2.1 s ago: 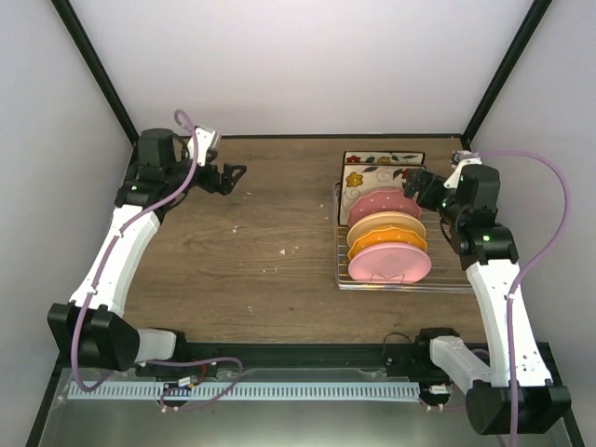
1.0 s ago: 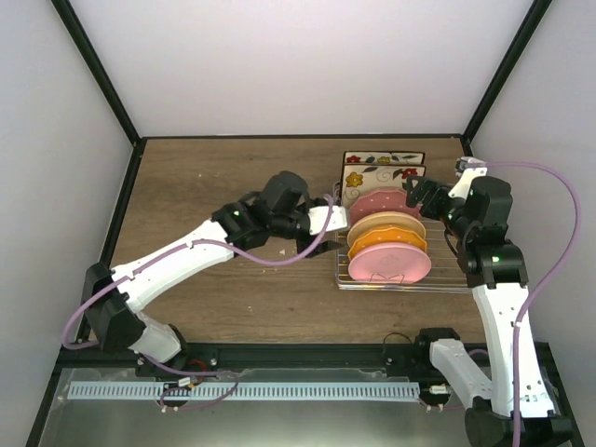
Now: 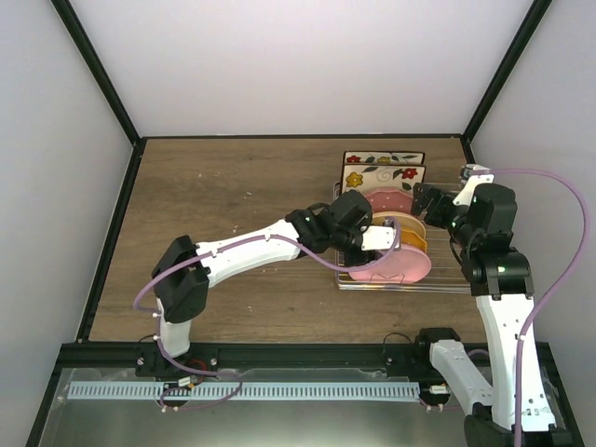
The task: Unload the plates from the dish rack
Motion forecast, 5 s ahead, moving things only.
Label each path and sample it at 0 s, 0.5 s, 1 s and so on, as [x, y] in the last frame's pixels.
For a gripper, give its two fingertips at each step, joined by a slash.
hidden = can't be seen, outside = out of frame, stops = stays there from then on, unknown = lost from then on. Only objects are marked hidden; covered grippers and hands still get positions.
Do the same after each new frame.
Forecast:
plain light pink round plate: [389, 263] [392, 259] [383, 237] [319, 186] [207, 157] [199, 178] [197, 187] [197, 197] stops
robot's left gripper: [381, 245]/[382, 258] [385, 236]/[386, 243] [380, 206]/[381, 209] [274, 138]/[276, 140] [177, 177]/[179, 176] [173, 186]/[175, 184] [173, 203]/[175, 201] [166, 221]/[180, 200] [216, 143]/[238, 142] [343, 209]/[349, 232] [366, 224]/[370, 244]
robot's right gripper: [417, 185]/[453, 196] [426, 184]/[465, 196] [427, 181]/[466, 193] [436, 161]/[475, 176] [433, 155]/[471, 171] [435, 157]/[473, 173] [437, 161]/[475, 179] [438, 162]/[475, 180] [438, 170]/[475, 187] [440, 173]/[479, 189] [441, 177]/[481, 193]

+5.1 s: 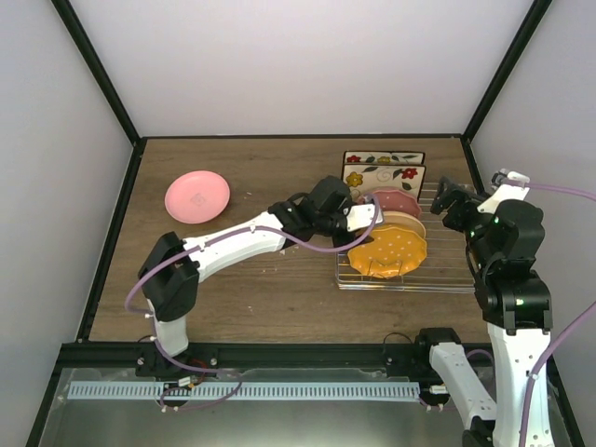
orange polka-dot scalloped plate: [387, 251] [387, 251] [385, 248] [371, 222] [335, 168] [290, 151] [258, 185] [277, 199] [279, 201] stops
robot's left gripper: [367, 222]/[372, 241] [375, 229]/[379, 242] [376, 226]/[378, 232] [373, 213]/[375, 219] [360, 187]/[363, 194] [210, 103]/[216, 103] [240, 193]/[244, 190] [252, 201]/[255, 198] [247, 205]/[261, 191] [240, 199]/[262, 183] [330, 165]/[344, 191]
robot's right gripper: [443, 178]/[483, 194] [447, 180]/[488, 196] [452, 181]/[494, 198] [452, 183]/[493, 201] [449, 183]/[489, 200] [445, 178]/[485, 195] [444, 176]/[484, 193] [456, 180]/[498, 199] [457, 181]/[498, 201] [458, 182]/[498, 202] [453, 185]/[493, 204]

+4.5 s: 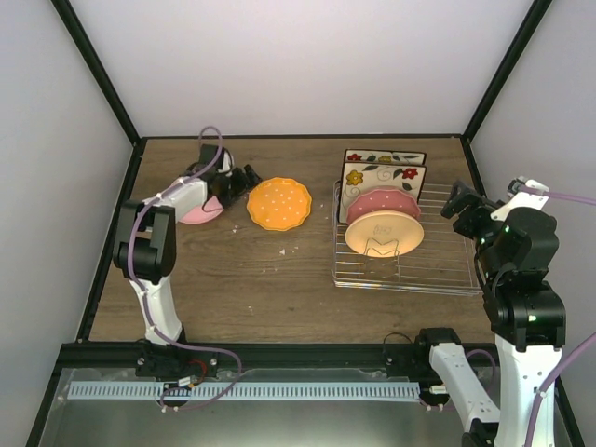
plain pale yellow round plate: [385, 234] [385, 234] [385, 234] [385, 234] [385, 233] [390, 211] [302, 127] [215, 127] [198, 175] [195, 182] [194, 193]
robot's left gripper: [239, 196]/[261, 180] [335, 171]/[347, 199] [351, 213]/[352, 244] [363, 215]/[364, 238] [369, 214]/[370, 217] [373, 187]/[374, 190] [314, 115]/[316, 117] [167, 152]/[168, 151] [175, 188]/[176, 186] [173, 203]/[174, 200] [168, 215]/[180, 195]
robot's right gripper: [458, 182]/[498, 202] [453, 185]/[493, 204] [454, 186]/[494, 205] [459, 189]/[500, 209] [460, 192]/[502, 212] [459, 194]/[502, 213] [451, 193]/[491, 211] [444, 185]/[482, 203] stops

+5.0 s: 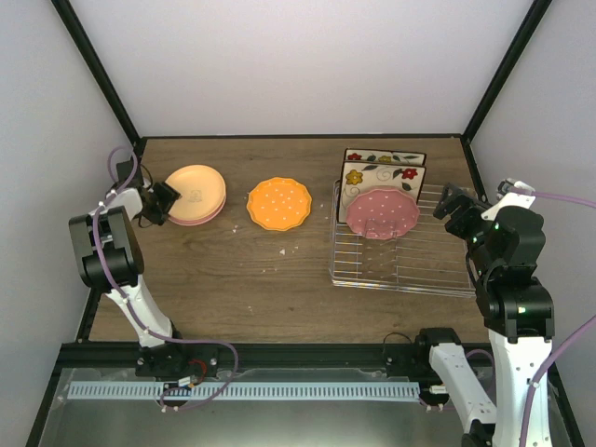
dark pink polka-dot scalloped plate: [383, 213] [383, 213] [383, 213] [383, 213] [383, 213] [383, 214] [385, 215] [383, 208] [379, 167] [272, 105] [238, 137]
robot's left gripper: [169, 213]/[180, 196] [162, 219]/[179, 193] [151, 217]/[170, 191] [291, 127]/[315, 143] [359, 178]/[366, 206] [364, 189]/[369, 214] [369, 195]/[371, 201] [368, 192]/[370, 198] [360, 158]/[363, 164] [249, 61]/[256, 64] [214, 179]/[217, 176]
robot's right gripper: [448, 184]/[485, 204] [445, 186]/[482, 206] [444, 187]/[481, 206] [443, 184]/[479, 203] [457, 192]/[495, 213] [459, 194]/[499, 215] [460, 194]/[500, 215] [457, 193]/[496, 214] [450, 191]/[488, 211] [443, 192]/[480, 211] [440, 191]/[476, 209]

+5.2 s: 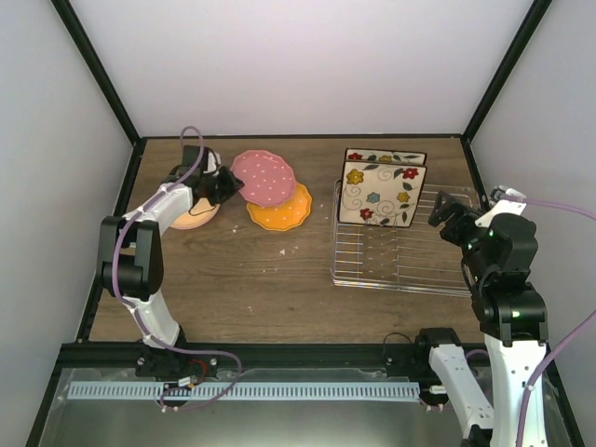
dark pink polka-dot scalloped plate: [263, 178] [275, 192] [281, 200] [281, 201] [276, 204] stops
robot's left gripper: [239, 187]/[242, 184] [253, 205]/[256, 201] [257, 209]/[264, 202] [254, 214]/[275, 198] [245, 215]/[271, 202] [238, 197]/[268, 187] [328, 133]/[337, 150] [342, 163]/[346, 182] [349, 172]/[352, 188] [356, 176]/[357, 179] [364, 176]/[365, 177]
robot's right gripper: [441, 192]/[477, 211] [446, 194]/[483, 214] [448, 194]/[485, 213] [446, 193]/[484, 212] [446, 193]/[484, 212] [447, 194]/[485, 213] [448, 195]/[486, 214] [448, 195]/[487, 215] [450, 196]/[489, 216] [454, 196]/[493, 217] [454, 199]/[494, 220]

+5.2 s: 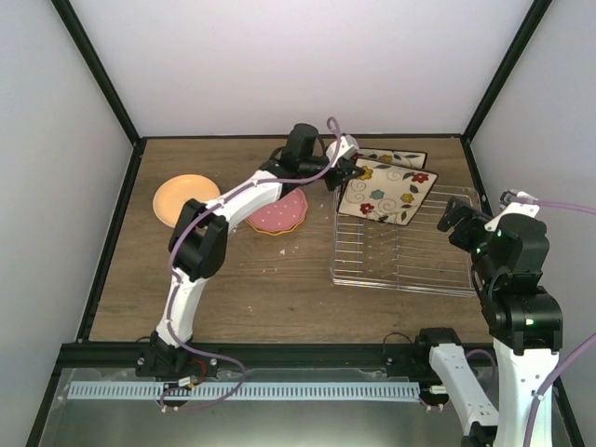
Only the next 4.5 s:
square cream floral plate: [386, 191] [362, 156] [320, 119] [220, 156] [212, 227] [213, 254] [219, 265] [224, 271] [224, 273] [223, 276]
robot's left gripper: [363, 169]/[363, 171] [362, 143]/[363, 144] [289, 97]/[290, 98] [185, 156]/[186, 155] [169, 213]/[171, 212] [178, 245]/[180, 243] [183, 262]/[184, 260] [189, 264]/[191, 262] [185, 272]/[192, 262] [177, 287]/[192, 267]
robot's right gripper: [452, 198]/[492, 219] [445, 193]/[484, 212] [438, 190]/[476, 207] [424, 182]/[460, 196] [414, 181]/[450, 192] [412, 183]/[447, 194] [412, 186]/[448, 197] stops

